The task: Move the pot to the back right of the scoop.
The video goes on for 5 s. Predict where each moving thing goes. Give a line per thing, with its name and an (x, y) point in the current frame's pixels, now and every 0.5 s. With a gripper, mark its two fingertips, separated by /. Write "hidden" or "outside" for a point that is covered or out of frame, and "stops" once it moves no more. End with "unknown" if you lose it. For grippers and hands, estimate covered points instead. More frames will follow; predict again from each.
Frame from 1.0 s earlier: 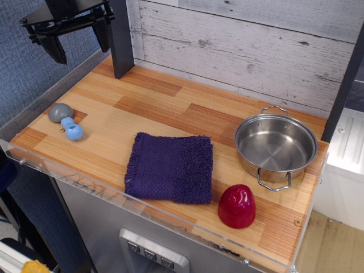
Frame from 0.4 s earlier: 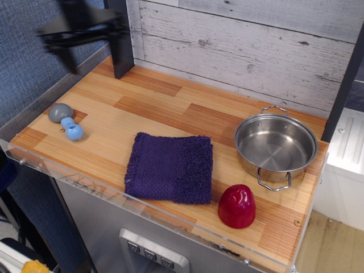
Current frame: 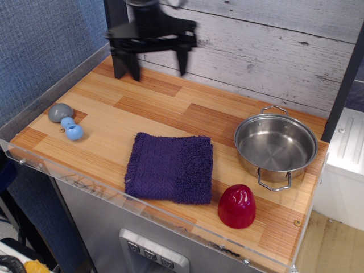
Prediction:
stainless steel pot: (276, 148) (276, 148) (276, 148) (276, 148) (276, 148) (276, 148) (276, 148) (282, 144) (292, 144) (278, 139) (234, 98)
black robot gripper: (137, 80)/(183, 75) (184, 119)/(229, 124) (206, 147)/(252, 158) (214, 157)/(260, 166) (218, 162)/(263, 165) (223, 168)/(267, 165) (230, 170)/(270, 164) (238, 163)/(256, 159) (250, 160)/(262, 156) (233, 149)/(245, 146) (187, 113)/(198, 110)

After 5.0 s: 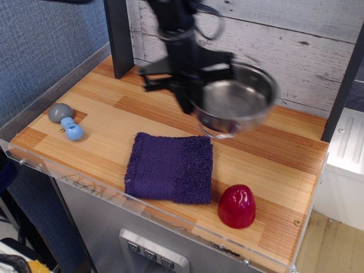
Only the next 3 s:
stainless steel pot: (234, 98) (171, 73) (155, 83) (138, 92) (129, 97) stops
black robot gripper: (187, 113)/(198, 110) (133, 93)/(143, 88) (120, 103)/(130, 98) (107, 112)/(117, 108) (96, 120)/(112, 113) (88, 122)/(120, 110) (84, 114)/(121, 102)

